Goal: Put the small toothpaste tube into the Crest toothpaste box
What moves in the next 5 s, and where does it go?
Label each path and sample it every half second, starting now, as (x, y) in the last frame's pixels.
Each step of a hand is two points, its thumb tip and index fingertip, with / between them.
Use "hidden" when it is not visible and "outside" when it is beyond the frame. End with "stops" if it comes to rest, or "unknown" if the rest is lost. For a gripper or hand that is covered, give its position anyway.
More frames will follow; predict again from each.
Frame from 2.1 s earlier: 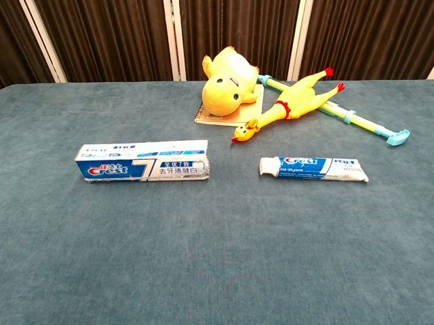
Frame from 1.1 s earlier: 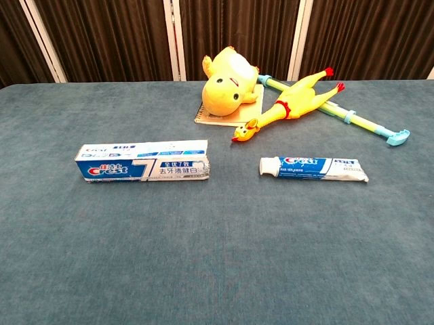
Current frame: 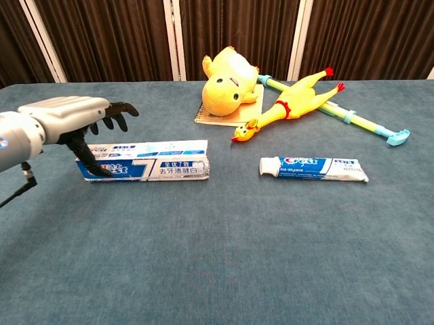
Crest toothpaste box: (143, 161) (143, 165) (135, 146) (122, 116) (89, 67) (83, 74) (83, 73) (89, 73) (110, 83) (159, 88) (180, 76)
small toothpaste tube: (313, 169) (313, 169) (313, 169) (313, 169) (313, 169) (313, 169) (314, 169) (315, 165) (313, 146) (354, 60) (341, 19)
left robot hand: (111, 174)/(137, 114) (132, 179)/(151, 143) (128, 162)/(139, 123) (113, 134)/(125, 92) (80, 89)/(81, 32) (75, 97)/(75, 40) (75, 96)/(74, 38) (79, 96)/(77, 39) (98, 107)/(97, 51) (146, 114)/(146, 63) (166, 104)/(165, 54)
right robot hand: outside outside outside outside (429, 173)/(383, 109) (366, 187)/(331, 140) (352, 187)/(329, 153) (352, 175)/(338, 152) (353, 138)/(339, 119) (380, 62)/(368, 38) outside

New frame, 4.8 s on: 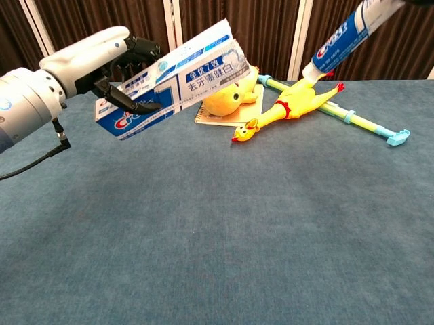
Crest toothpaste box: (174, 80) (189, 70) (193, 61) (196, 62) (211, 64) (224, 62) (235, 62) (244, 55) (257, 53) (275, 38) (293, 25)
small toothpaste tube: (356, 31) (319, 0) (326, 0) (312, 0) (295, 0) (293, 0) (297, 0) hidden hidden hidden hidden
left robot hand: (161, 106)/(159, 57) (175, 101)/(174, 50) (180, 89)/(173, 37) (185, 93)/(176, 41) (199, 97)/(187, 46) (210, 97)/(198, 44) (220, 97)/(207, 43) (231, 93)/(214, 37) (246, 91)/(227, 34) (268, 74)/(248, 16) (286, 59)/(262, 2)

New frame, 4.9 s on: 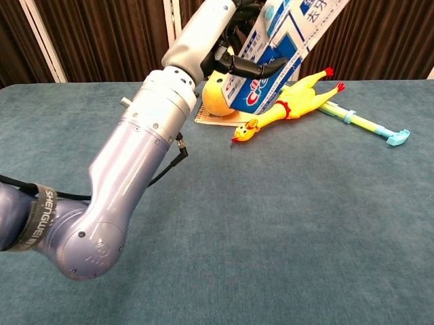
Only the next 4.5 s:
Crest toothpaste box: (290, 23) (304, 31) (288, 15) (177, 7) (82, 0) (66, 0) (108, 29) (168, 116) (162, 166) (161, 173)
left robot hand: (286, 61)/(263, 2) (283, 50)/(260, 2) (268, 34)/(237, 0) outside outside outside outside (150, 135)/(157, 90) (143, 181)/(157, 124) (77, 154)/(95, 74)

